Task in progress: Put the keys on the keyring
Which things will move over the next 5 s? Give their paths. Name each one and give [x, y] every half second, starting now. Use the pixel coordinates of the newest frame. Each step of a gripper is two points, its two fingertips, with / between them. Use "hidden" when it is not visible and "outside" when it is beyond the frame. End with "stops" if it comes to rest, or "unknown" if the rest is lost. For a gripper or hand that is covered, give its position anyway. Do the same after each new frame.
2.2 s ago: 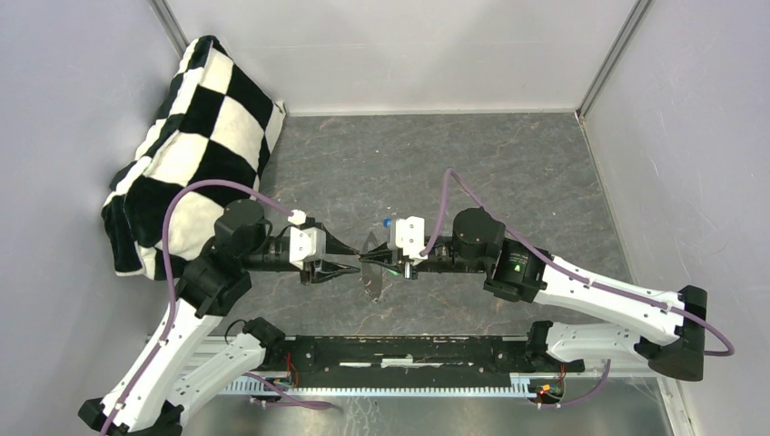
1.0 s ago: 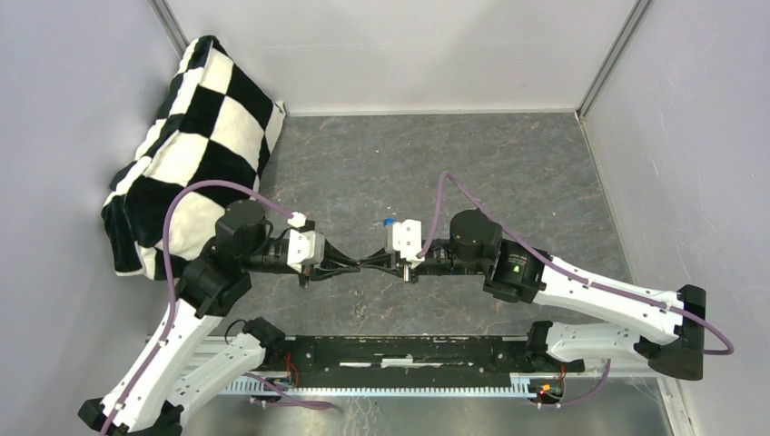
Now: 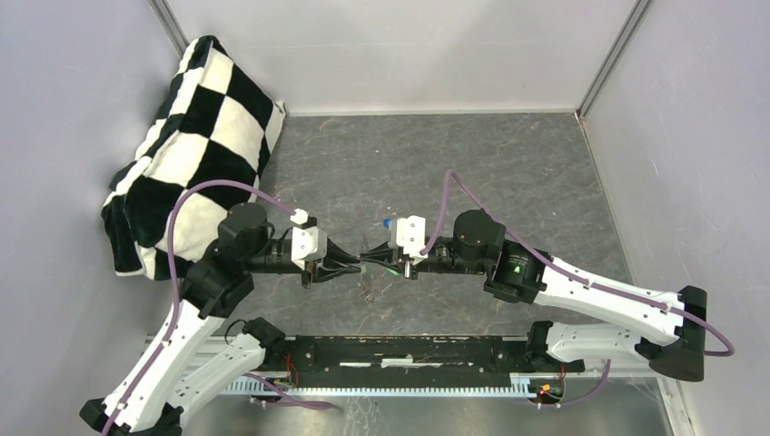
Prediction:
metal keyring plate: [363, 269] [364, 271] [367, 272] [368, 277] [364, 284] [360, 291] stops
robot's left gripper: [362, 263]/[362, 268] [361, 259]/[361, 268] [363, 263]/[363, 267] [362, 266]/[362, 266] [358, 276]/[358, 276] stops
robot's right gripper: [359, 256]/[359, 256] [359, 257]/[359, 257] [358, 259]/[358, 259] [358, 261]/[358, 254] [402, 233]/[420, 212] [412, 271]/[427, 261] [397, 268]/[412, 259] [390, 269]/[401, 264] [394, 267]/[400, 265] [403, 264]/[403, 264] [407, 280]/[416, 272]

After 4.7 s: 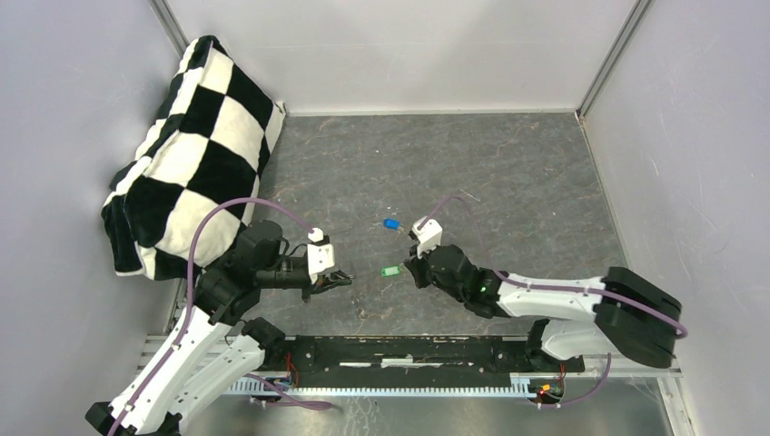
robot's right gripper: [405, 261]/[405, 261] [407, 284]/[419, 275] [396, 273]/[411, 268] [394, 267]/[406, 264] [392, 261]/[400, 259] [395, 261]/[399, 260] [395, 263]/[403, 261] [397, 266]/[403, 263] [397, 264]/[402, 262] [400, 264]/[400, 264] [403, 263]/[406, 262]

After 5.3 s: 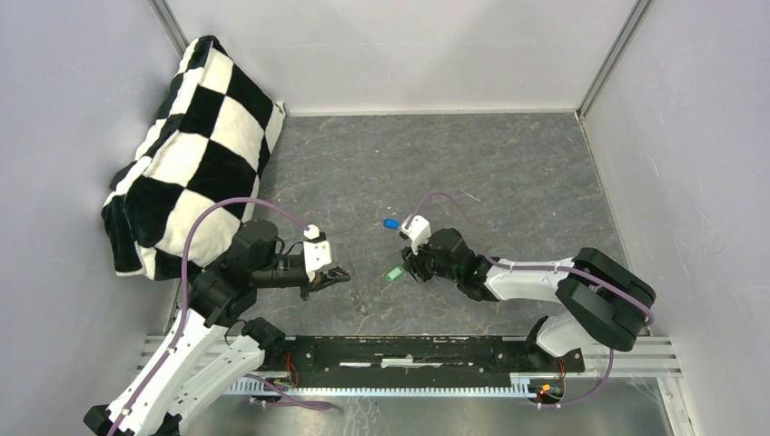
metal keyring plate: [355, 290] [355, 289] [355, 288] [356, 287] [355, 287] [357, 282] [358, 274] [356, 266] [353, 261] stops
key with green tag: [397, 272] [396, 273] [396, 272] [397, 271] [398, 267] [395, 268] [386, 269] [369, 264] [354, 261] stops
robot's left gripper: [351, 277]/[351, 277] [351, 276]/[351, 276] [351, 274]/[351, 274] [351, 274]/[351, 274] [351, 273]/[351, 273] [352, 270]/[352, 270] [352, 262]/[352, 262] [347, 247]/[347, 247] stops
robot's right gripper: [402, 265]/[409, 257] [403, 274]/[405, 266] [401, 269]/[401, 262] [402, 269]/[402, 266] [402, 267]/[402, 267] [399, 261]/[399, 261] [384, 269]/[384, 269] [362, 251]/[362, 251] [350, 251]/[350, 251] [345, 247]/[345, 247] [345, 244]/[345, 244]

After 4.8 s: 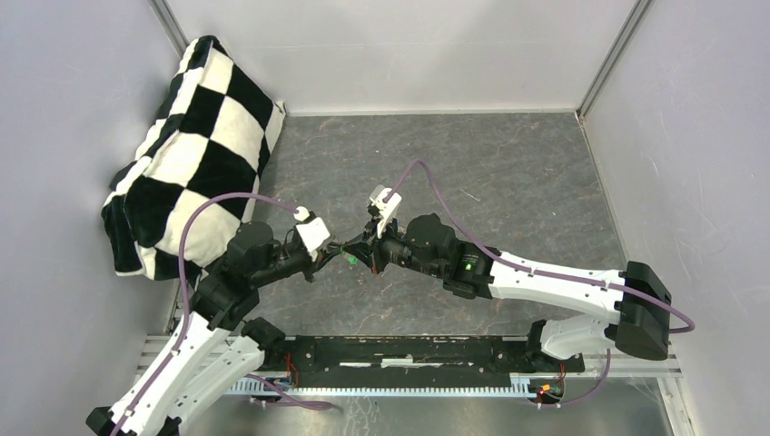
metal keyring plate: [348, 260] [348, 262] [349, 264] [351, 260] [359, 269] [362, 273] [366, 277] [361, 274] [362, 276] [362, 276] [364, 265]
key with green tag: [349, 257] [349, 261] [347, 265] [352, 266] [357, 263] [358, 269] [361, 273] [365, 268] [366, 267] [365, 269] [364, 261]
robot's left gripper: [345, 247]/[345, 247] [342, 249]/[342, 249] [342, 253]/[342, 253] [345, 254]/[345, 254] [354, 259]/[354, 259] [357, 263]/[357, 263] [357, 265]/[357, 265] [355, 262]/[356, 271] [359, 264]/[359, 264] [358, 265]/[358, 265] [356, 254]/[356, 254]
robot's right gripper: [344, 245]/[344, 245] [346, 245]/[346, 245] [348, 250]/[348, 250] [350, 251]/[351, 250] [370, 252]/[376, 233] [358, 267]/[357, 245] [351, 265]/[351, 260] [356, 257]/[356, 257] [360, 260]/[360, 260] [357, 264]/[357, 264] [377, 251]/[380, 230]

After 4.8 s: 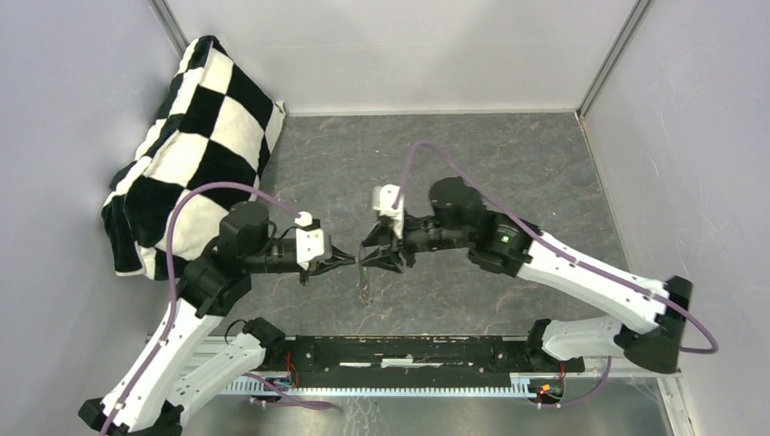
metal keyring plate: [362, 272] [366, 257] [365, 253] [363, 250] [366, 250] [365, 253] [362, 256] [367, 260] stops
key with green tag: [363, 270] [366, 251] [367, 244] [365, 238] [368, 243] [368, 245] [367, 245] [367, 252] stops
robot's left gripper: [356, 261]/[356, 261] [360, 243]/[360, 243] [362, 234]/[362, 234] [362, 232]/[362, 232] [360, 234]/[360, 234] [360, 235]/[360, 235] [360, 238]/[360, 238] [360, 243]/[360, 243] stops
robot's right gripper: [361, 261]/[362, 245] [375, 249]/[377, 228] [371, 245]/[374, 227] [367, 242]/[369, 230] [372, 236]/[372, 236] [377, 247]/[380, 235] [375, 239]/[377, 223] [370, 246]/[371, 231] [369, 242]/[369, 236] [370, 239]/[370, 239] [375, 246]/[375, 246]

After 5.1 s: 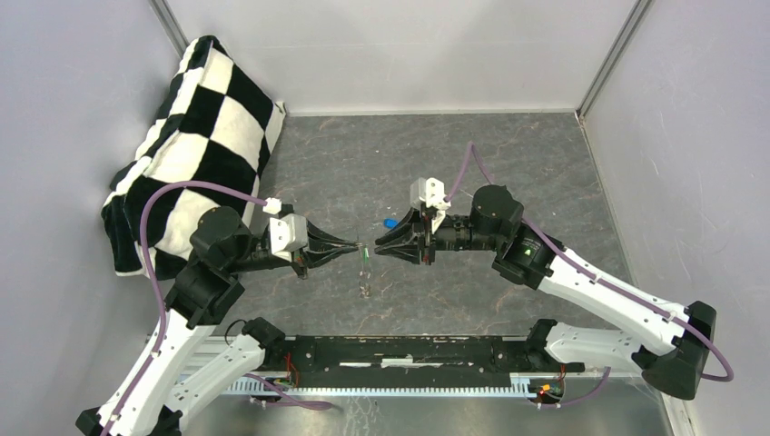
robot's right gripper: [375, 248]/[376, 242] [372, 245]/[372, 231] [369, 249]/[368, 236] [369, 251]/[368, 240] [368, 247]/[368, 247] [370, 250]/[370, 250] [369, 258]/[368, 249] [373, 250]/[371, 229] [364, 247]/[362, 235] [361, 242]/[361, 242] [360, 244]/[360, 244]

